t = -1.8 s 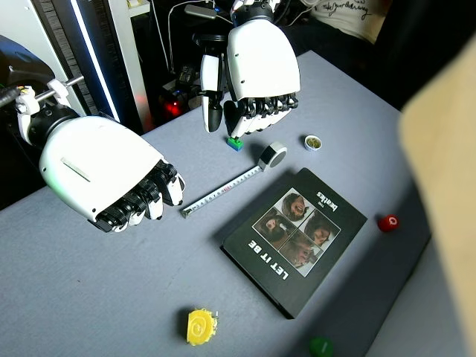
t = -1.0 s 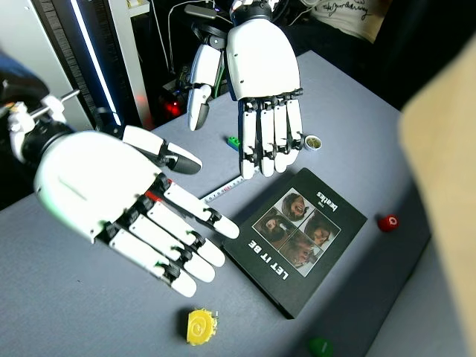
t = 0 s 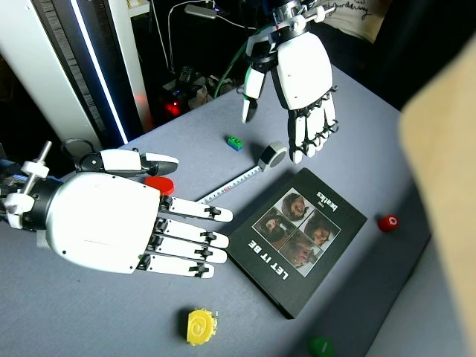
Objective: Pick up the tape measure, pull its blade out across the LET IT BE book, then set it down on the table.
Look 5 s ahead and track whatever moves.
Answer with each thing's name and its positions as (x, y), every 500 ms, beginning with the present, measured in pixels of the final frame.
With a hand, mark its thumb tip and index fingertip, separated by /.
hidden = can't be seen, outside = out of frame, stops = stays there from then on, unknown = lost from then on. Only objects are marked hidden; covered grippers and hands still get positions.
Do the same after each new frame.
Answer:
left robot hand: (178, 164)/(232, 216) (172, 157)/(233, 203) (169, 156)/(234, 195) (173, 163)/(239, 194) (186, 166)/(248, 204) (189, 168)/(251, 208) (191, 166)/(253, 206) (192, 164)/(256, 203) (192, 161)/(257, 200) (192, 159)/(257, 197) (191, 157)/(256, 194)
right robot hand: (245, 122)/(296, 162) (247, 124)/(296, 165) (250, 126)/(297, 167) (247, 128)/(294, 170) (238, 125)/(284, 168) (239, 125)/(283, 167) (240, 130)/(283, 171) (240, 135)/(283, 176) (239, 140)/(282, 180) (239, 142)/(281, 181) (251, 142)/(276, 169)

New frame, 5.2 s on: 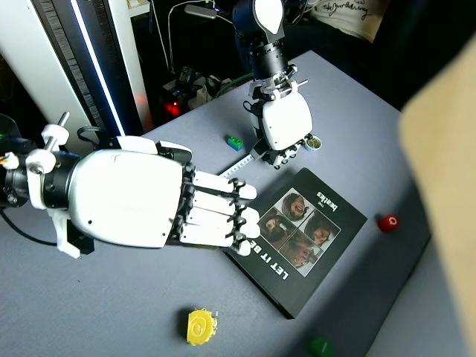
grey tape measure: (237, 167) (237, 165) (257, 171) (282, 178) (308, 185) (317, 188) (321, 192) (326, 195) stops
left robot hand: (191, 155)/(256, 193) (191, 155)/(256, 191) (204, 156)/(262, 195) (220, 158)/(269, 200) (236, 160)/(276, 205) (256, 167)/(286, 211) (278, 175)/(298, 218) (299, 192)/(322, 221) (306, 202)/(330, 222) (309, 209)/(334, 223) (315, 215)/(344, 226)
right robot hand: (259, 142)/(272, 161) (260, 141)/(273, 160) (280, 143)/(293, 163) (305, 145)/(319, 166) (330, 148)/(344, 170) (339, 150)/(353, 173) (345, 152)/(358, 175) (352, 152)/(366, 176) stops

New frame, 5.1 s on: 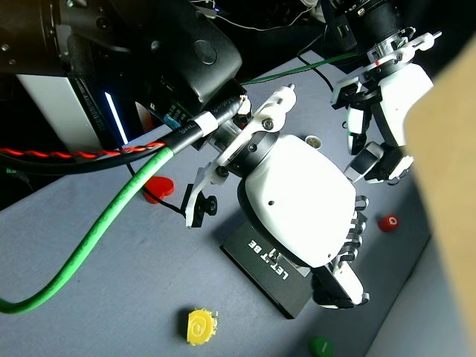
grey tape measure: (327, 199) (328, 199) (328, 199) (328, 201) (328, 201) (328, 201) (328, 201) (329, 201) (325, 204) (322, 208) (318, 211)
left robot hand: (316, 216)/(346, 227) (311, 222)/(339, 234) (306, 229)/(335, 242) (300, 236)/(328, 249) (298, 238)/(322, 252) (296, 240)/(315, 253) (294, 243)/(307, 254) (292, 245)/(300, 254) (281, 255)/(289, 265) (269, 266)/(278, 275) (258, 276)/(267, 286)

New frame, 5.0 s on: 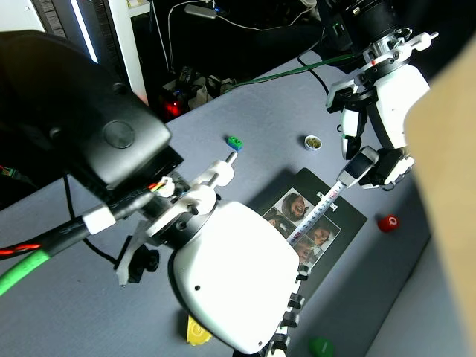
grey tape measure: (318, 211) (316, 215) (314, 219) (311, 223) (307, 227) (306, 226) (310, 223) (304, 222) (297, 209) (304, 213) (318, 218)
left robot hand: (258, 276)/(267, 286) (253, 284)/(262, 294) (247, 293)/(257, 303) (242, 302)/(251, 312) (234, 311)/(244, 321) (231, 306)/(246, 319) (234, 290)/(269, 313) (235, 261)/(300, 327) (238, 200)/(301, 266) (225, 168)/(287, 216) (217, 152)/(281, 191)
right robot hand: (349, 158)/(364, 183) (349, 158)/(364, 183) (349, 158)/(364, 183) (349, 159)/(364, 183) (347, 159)/(363, 184) (348, 158)/(363, 183) (351, 155)/(366, 179) (347, 153)/(362, 176) (338, 153)/(351, 175) (343, 162)/(354, 183) (354, 166)/(366, 187)

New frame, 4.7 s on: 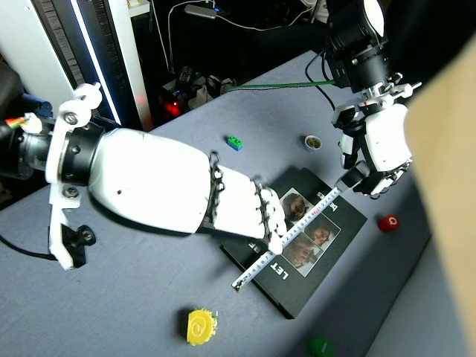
grey tape measure: (309, 218) (325, 218) (321, 210) (318, 210) (315, 209) (309, 212) (307, 216) (313, 210) (298, 189) (278, 170) (265, 170)
left robot hand: (216, 161)/(279, 204) (218, 146)/(283, 183) (221, 158)/(280, 188) (217, 159)/(282, 194) (213, 161)/(283, 200) stops
right robot hand: (347, 167)/(358, 189) (359, 166)/(371, 186) (352, 166)/(362, 186) (349, 166)/(359, 186) (347, 167)/(356, 186) (344, 168)/(354, 188) (346, 170)/(356, 191) (354, 160)/(365, 182) (341, 142)/(352, 162) (323, 126)/(332, 146) (305, 130)/(313, 149)

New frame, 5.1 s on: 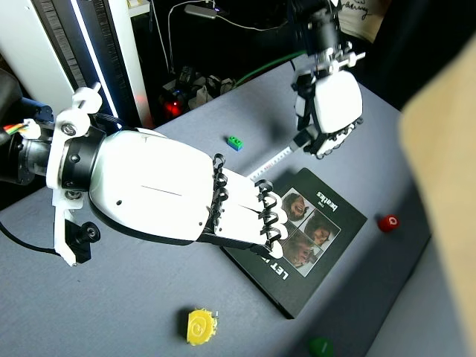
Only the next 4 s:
grey tape measure: (262, 170) (263, 179) (268, 181) (264, 189) (260, 191) stops
left robot hand: (211, 160)/(281, 201) (210, 161)/(280, 202) (210, 161)/(280, 202) (208, 164)/(277, 204) (207, 164)/(277, 205) (208, 164)/(277, 204) (206, 177)/(245, 208) (198, 201)/(210, 208) (198, 202)/(209, 208)
right robot hand: (301, 131)/(309, 150) (299, 138)/(308, 158) (302, 139)/(311, 158) (292, 150)/(316, 164) (285, 160)/(325, 177) (316, 155)/(363, 178) (285, 162)/(329, 188) (276, 163)/(303, 179) (274, 169)/(297, 177)

